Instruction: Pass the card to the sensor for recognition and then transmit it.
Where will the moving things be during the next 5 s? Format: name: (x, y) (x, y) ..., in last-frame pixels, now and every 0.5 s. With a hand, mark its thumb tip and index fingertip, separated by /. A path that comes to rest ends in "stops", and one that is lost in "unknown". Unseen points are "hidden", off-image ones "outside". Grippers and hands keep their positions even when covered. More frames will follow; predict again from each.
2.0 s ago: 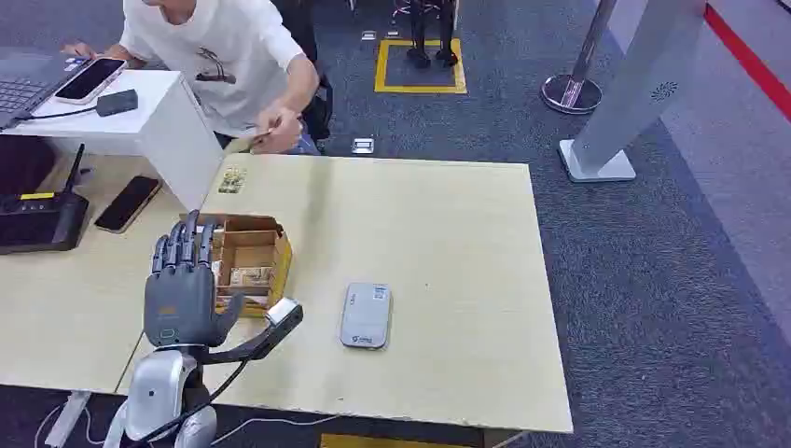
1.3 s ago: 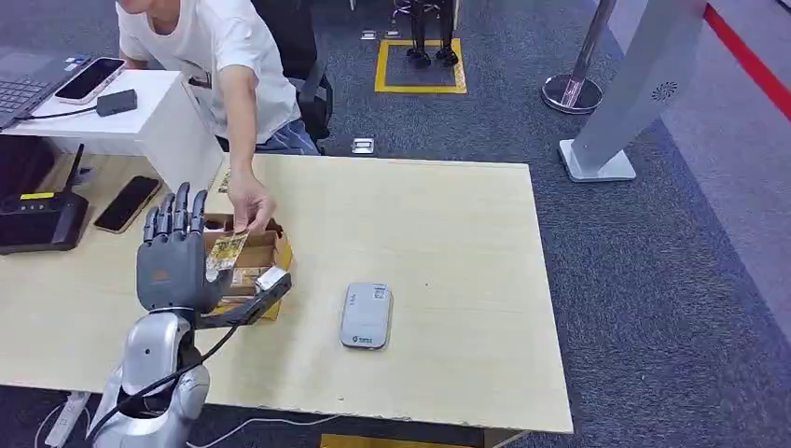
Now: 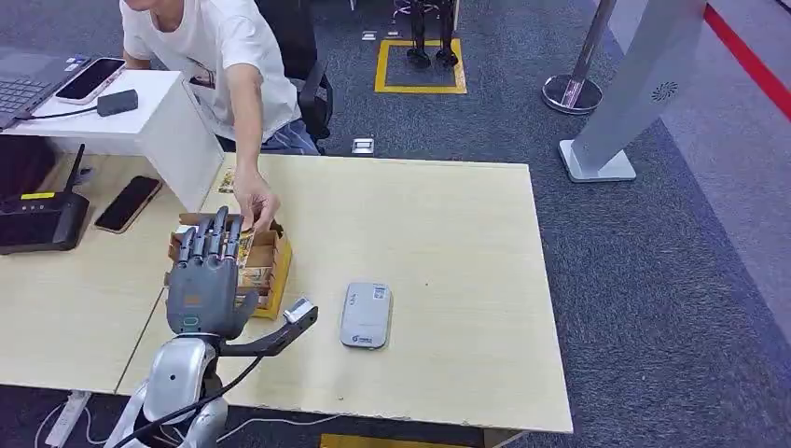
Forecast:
yellow printed card: (240, 249) (247, 254) (243, 263) (244, 266) (248, 265) hidden hidden hidden hidden hidden (251, 217)
robot hand: (253, 293)/(237, 218) (255, 295)/(239, 219) (246, 279)/(237, 246) (248, 271)/(242, 254) (262, 268)/(258, 250) (302, 262)/(299, 246) (328, 276)/(328, 260) (352, 299)/(352, 282) (364, 317)/(365, 304) (341, 297)/(342, 285) (279, 242)/(276, 228)
human hand on the right: (246, 228)/(257, 230) (253, 230)/(265, 234) (263, 218)/(265, 227) (264, 195)/(264, 206) (257, 173)/(262, 184) (242, 178)/(253, 191) stops

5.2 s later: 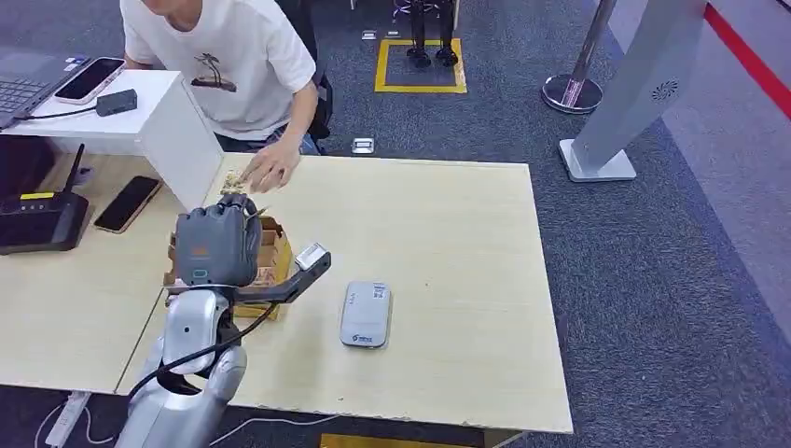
yellow printed card: (251, 217) (226, 210) (206, 207) (223, 168) (265, 168) (268, 175) (261, 180) (253, 184) stops
robot hand: (255, 220)/(250, 205) (229, 214)/(222, 199) (209, 212)/(201, 196) (222, 225)/(205, 165) (260, 262)/(258, 186) (269, 285)/(272, 209) (271, 305)/(274, 228) (272, 324)/(276, 248) (248, 326)/(250, 252) (228, 328)/(229, 256) (225, 329)/(227, 257)
human hand on the right: (241, 178)/(251, 189) (228, 186)/(234, 197) (214, 199)/(219, 210) (234, 160)/(235, 178) (259, 153)/(262, 168) (257, 160)/(262, 172) (248, 169)/(255, 178) (239, 177)/(247, 184) stops

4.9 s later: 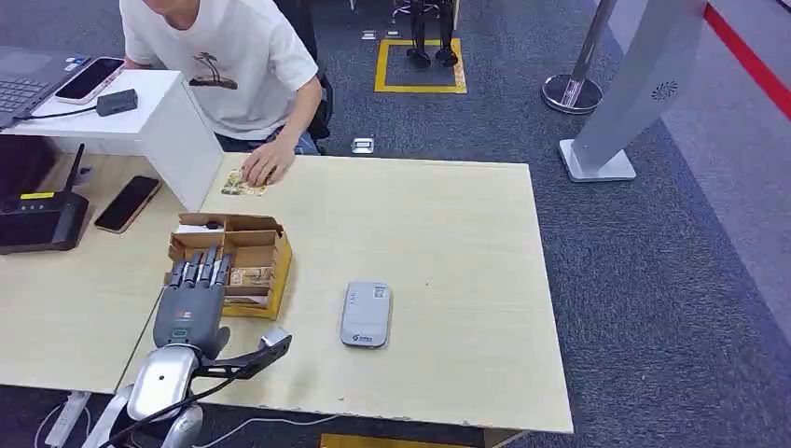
robot hand: (225, 329)/(227, 256) (226, 332)/(228, 260) (226, 336)/(227, 262) (217, 336)/(218, 261) (211, 330)/(207, 254) (208, 333)/(207, 258) (214, 326)/(209, 254) (234, 314)/(227, 242) (250, 307)/(247, 235) (249, 317)/(248, 245) (243, 328)/(244, 255)

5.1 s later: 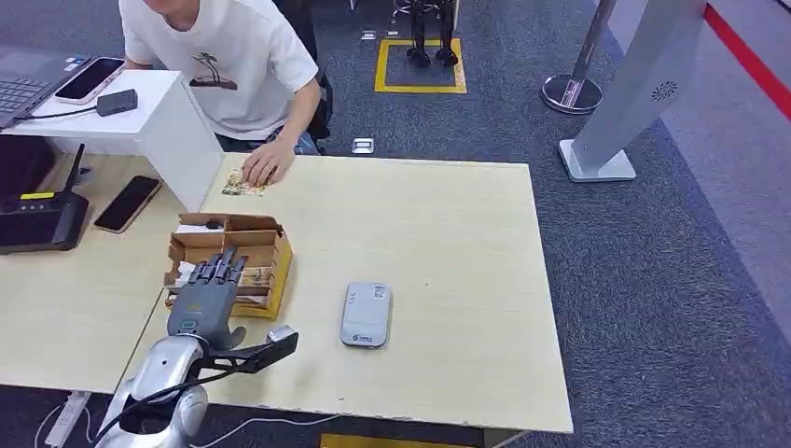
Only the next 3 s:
brownish printed card: (235, 292) (235, 292) (236, 292) (240, 289) (223, 216) (194, 167) (182, 168)
robot hand: (241, 330)/(243, 257) (237, 315)/(237, 268) (233, 299)/(231, 278) (234, 292)/(232, 276) (215, 222)/(213, 205) (190, 174)/(186, 156) (179, 175)/(174, 159)
human hand on the right: (242, 176)/(250, 184) (242, 176)/(250, 184) (242, 176)/(250, 184) (243, 176)/(250, 184) (242, 173)/(248, 183) (230, 155)/(234, 186) (206, 156)/(203, 183)

